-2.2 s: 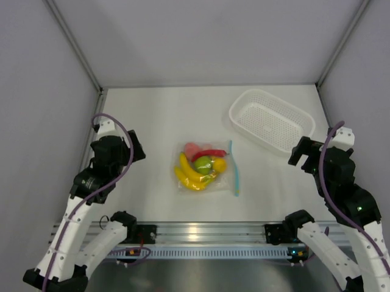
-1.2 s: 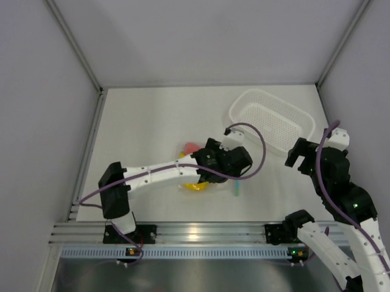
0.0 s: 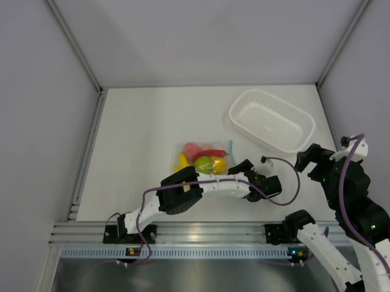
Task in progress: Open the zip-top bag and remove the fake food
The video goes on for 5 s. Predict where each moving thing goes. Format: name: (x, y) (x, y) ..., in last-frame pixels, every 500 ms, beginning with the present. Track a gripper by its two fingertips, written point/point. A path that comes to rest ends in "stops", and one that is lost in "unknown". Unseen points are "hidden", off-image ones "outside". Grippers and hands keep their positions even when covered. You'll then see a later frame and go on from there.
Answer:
clear zip-top bag with blue seal: (205, 167) (202, 164) (198, 152) (200, 137) (186, 146) (184, 148) (185, 149) (186, 150) (198, 156) (212, 163) (219, 167)
yellow fake pear: (219, 165) (215, 164) hidden (204, 129) hidden (187, 145) (188, 146) (188, 147) hidden (203, 154) (208, 159)
yellow fake bananas: (193, 175) (189, 173) (193, 167) (211, 150) (197, 160) (195, 162) (197, 162) (199, 163) (210, 167) (224, 171) (231, 174)
red fake chili pepper: (208, 153) (206, 151) (197, 138) (193, 123) (176, 138) (174, 142) (175, 144) (175, 145) hidden (195, 162) (203, 169)
green fake fruit: (204, 164) (200, 163) hidden hidden hidden hidden hidden hidden hidden (209, 168) (215, 171)
pink fake peach: (193, 151) (189, 149) (179, 147) hidden hidden hidden hidden hidden hidden (202, 170) (208, 173)
robot's left gripper: (229, 169)/(237, 177) (229, 172)/(229, 172) (215, 143)/(215, 143) (190, 132)/(190, 132) (183, 142)/(183, 142) (183, 141)/(183, 141) (183, 141)/(183, 141) (184, 141)/(184, 141) (175, 140)/(195, 127) (190, 120)/(210, 126) (215, 133)/(218, 157)
robot's right gripper: (299, 152)/(326, 160) (298, 152)/(324, 160) (272, 154)/(295, 153) (216, 173)/(227, 156) (197, 167)/(209, 151) (194, 161)/(201, 150) (195, 159)/(200, 153) (197, 156)/(197, 155) (208, 152)/(208, 152) (225, 155)/(225, 155) (229, 157)/(229, 157)

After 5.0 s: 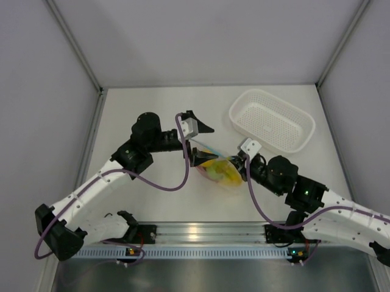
clear zip-top bag with blue seal: (219, 167) (223, 169) (222, 170) (223, 172) (226, 173) (224, 174) (223, 175) (225, 172) (232, 166) (221, 159) (217, 156)
yellow fake pear: (208, 159) (212, 159) (211, 160) (214, 160) (216, 161) (212, 163) (212, 163) (214, 162) (220, 159) (215, 156) (214, 156)
yellow fake bananas: (230, 174) (235, 175) (234, 177) (235, 179) (237, 180) (236, 180) (235, 181) (238, 180) (246, 176) (238, 165) (232, 159)
red fake chili pepper: (202, 169) (207, 171) (204, 168) (205, 167) (210, 171) (208, 173) (207, 173) (209, 173) (214, 171) (216, 168) (218, 168)
green fake fruit: (215, 171) (219, 173) (219, 174) (220, 175) (223, 175) (222, 175) (222, 175) (223, 174) (229, 171) (227, 162) (226, 159)
pink fake peach: (208, 173) (211, 175) (213, 175) (214, 175) (217, 177) (216, 178) (215, 178) (214, 178) hidden hidden (214, 178)
robot's left gripper: (214, 131)/(218, 155) (228, 144)/(225, 161) (235, 152)/(234, 158) (235, 155)/(235, 156) (230, 152)/(230, 153) (229, 154)/(229, 155) (229, 157)/(228, 158) (229, 155)/(229, 156) (220, 143)/(220, 144) (196, 141)/(196, 142) (202, 145)/(202, 146)
robot's right gripper: (229, 157)/(229, 157) (231, 157)/(231, 157) (231, 158)/(231, 158) (233, 158)/(234, 158) (234, 158)/(237, 155) (227, 155)/(229, 152) (229, 158)/(230, 157) (233, 155)/(233, 155) (254, 147)/(254, 146) (275, 143)/(275, 143) (241, 148)/(260, 143)

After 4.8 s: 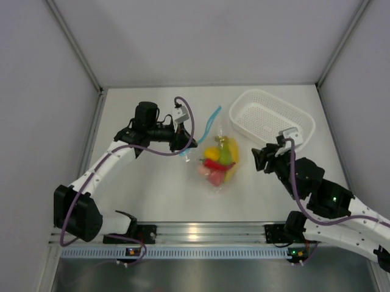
clear zip-top bag with blue seal: (213, 153) (223, 161) (228, 164) (230, 162) stops
yellow fake pear: (212, 153) (217, 161) (225, 164) stops
yellow fake bananas: (231, 158) (233, 160) (238, 164) (239, 162) stops
red fake chili pepper: (218, 165) (219, 173) (218, 175) (219, 173) stops
green fake fruit: (225, 156) (228, 165) (232, 168) stops
robot's left gripper: (197, 144)/(197, 145) (217, 151)/(217, 153) (222, 155)/(223, 157) (225, 154)/(225, 155) (226, 154)/(226, 155) (227, 154)/(227, 155) (227, 154)/(227, 155) (227, 153)/(227, 154) stops
robot's right gripper: (253, 148)/(266, 144) (228, 140)/(250, 138) (240, 138)/(258, 141) (254, 145)/(268, 150) (260, 139)/(274, 145) (258, 134)/(271, 140) (256, 132)/(269, 138) (255, 134)/(267, 140) (257, 134)/(269, 139) (258, 135)/(269, 140) (252, 136)/(269, 139)

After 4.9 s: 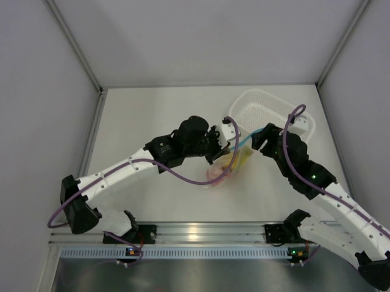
clear zip-top bag with blue seal: (232, 160) (225, 165) (223, 174) (226, 171) (229, 165) (231, 169) (230, 172) (228, 170) (223, 163) (206, 142) (207, 155)
yellow fake pear: (229, 162) (221, 167) (221, 171) (225, 166) (228, 160) (229, 164) (227, 168) (226, 166) (221, 161) hidden hidden
yellow fake bananas: (241, 159) (236, 167) (238, 177) (241, 179) (245, 177) (245, 180) (244, 184) (243, 181) (237, 172) (212, 146) (202, 150)
red fake chili pepper: (221, 171) (215, 178) (218, 184) (218, 180) (220, 175) (220, 177) (218, 181) (219, 180) (219, 178) hidden hidden
green fake fruit: (235, 165) (229, 171) (229, 178) (230, 176) (232, 173) (232, 175) (231, 179) (230, 177) (228, 171) hidden hidden
pink fake peach: (214, 178) (208, 182) (206, 185) (207, 176) (210, 168) (211, 169) (209, 174) (209, 175) (209, 180) (189, 162) hidden
robot's left gripper: (228, 150)/(229, 151) (221, 155)/(222, 156) (219, 160)/(219, 161) (218, 151)/(218, 152) (206, 141)/(206, 142) (216, 113)/(220, 138) (232, 131)/(233, 150) (231, 155)/(231, 155) (222, 142)/(222, 142) (203, 130)/(203, 130) (211, 167)/(211, 167)
robot's right gripper: (254, 134)/(269, 139) (240, 154)/(255, 141) (233, 164)/(241, 146) (233, 157)/(233, 156) (238, 150)/(239, 149) (237, 156)/(237, 156) (235, 160)/(236, 159) (236, 158)/(236, 157) (242, 139)/(264, 132) (233, 134)/(251, 137) (229, 141)/(244, 147)

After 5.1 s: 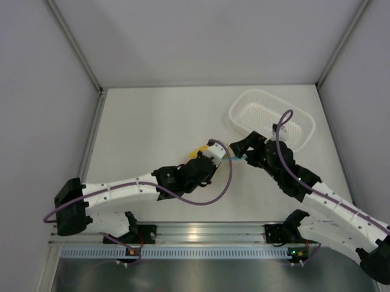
clear zip-top bag with blue seal: (210, 162) (216, 156) (217, 156) (218, 157) (218, 157) (218, 157) (218, 157) (220, 159) (224, 161) (224, 161) (220, 159)
yellow fake bananas: (202, 155) (207, 150) (208, 150) (209, 151) (209, 151) (209, 151) (209, 151) (211, 153) (217, 154) (219, 155) (219, 150)
pink fake peach: hidden (195, 165) (197, 166) (198, 167) (198, 167) (198, 167) (198, 168) (202, 171) (211, 179) (210, 177) (207, 175)
robot's left gripper: (213, 164)/(213, 164) (222, 160)/(222, 160) (226, 163)/(226, 163) (226, 163)/(226, 163) (227, 163)/(227, 163) (227, 163)/(227, 163) (229, 165)/(229, 165) (222, 152)/(243, 164) (229, 145)/(245, 156) (227, 152)/(227, 152) (209, 133)/(209, 133)
robot's right gripper: (231, 144)/(245, 151) (248, 152)/(258, 158) (247, 149)/(257, 155) (249, 145)/(259, 151) (249, 143)/(257, 149) (247, 145)/(255, 150) (244, 147)/(248, 149) (244, 147)/(245, 147) (246, 149)/(246, 149) (249, 152)/(250, 152) (255, 151)/(255, 151)

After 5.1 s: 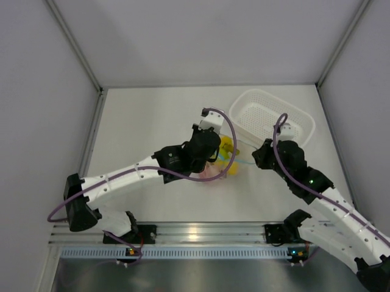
clear zip-top bag with blue seal: (219, 159) (213, 160) (214, 160) (211, 161) (205, 163) (197, 165) (193, 163) stops
yellow fake pear: (229, 167) (215, 170) (214, 170) (211, 171) (208, 173) hidden hidden (217, 170) (249, 140) (267, 129) (275, 130)
yellow fake bananas: (219, 149) (208, 157) (208, 157) hidden (194, 153) (184, 152) (180, 152) (179, 152) (180, 154) stops
red fake chili pepper: (207, 172) (197, 174) (198, 174) (198, 174) (195, 175) (188, 177) (184, 174) stops
pink fake peach: (207, 175) (194, 175) (194, 175) (193, 175) (193, 176) hidden hidden hidden hidden hidden hidden
robot's left gripper: (207, 132)/(207, 132) (211, 136)/(211, 136) (214, 137)/(214, 137) (212, 141)/(212, 141) (209, 149)/(209, 149) (205, 156)/(205, 156) (201, 154)/(201, 154) (199, 151)/(199, 151) (194, 147)/(194, 147) stops
robot's right gripper: (254, 152)/(255, 152) (241, 146)/(245, 144) (225, 158)/(230, 156) (213, 166)/(222, 161) (204, 173)/(215, 166) (193, 180)/(205, 174) (196, 175)/(204, 171) (212, 178)/(222, 174) (245, 150)/(257, 149) (275, 126)/(286, 127) (267, 128)/(285, 129)

